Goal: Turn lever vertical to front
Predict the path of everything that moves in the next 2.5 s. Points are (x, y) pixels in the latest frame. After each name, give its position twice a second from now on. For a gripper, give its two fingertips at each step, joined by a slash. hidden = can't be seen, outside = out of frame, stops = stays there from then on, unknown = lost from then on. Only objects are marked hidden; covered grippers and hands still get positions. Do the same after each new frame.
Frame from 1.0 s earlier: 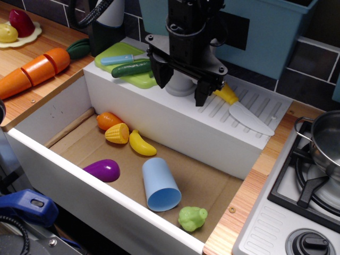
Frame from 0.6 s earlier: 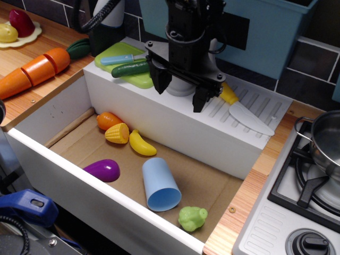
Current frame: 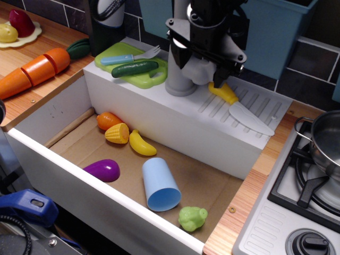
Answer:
black robot gripper: (181, 69)/(217, 87) (190, 59)/(224, 77) (197, 56)/(220, 70) (199, 62)/(211, 67) (192, 74)/(205, 78) (182, 102)/(194, 106)

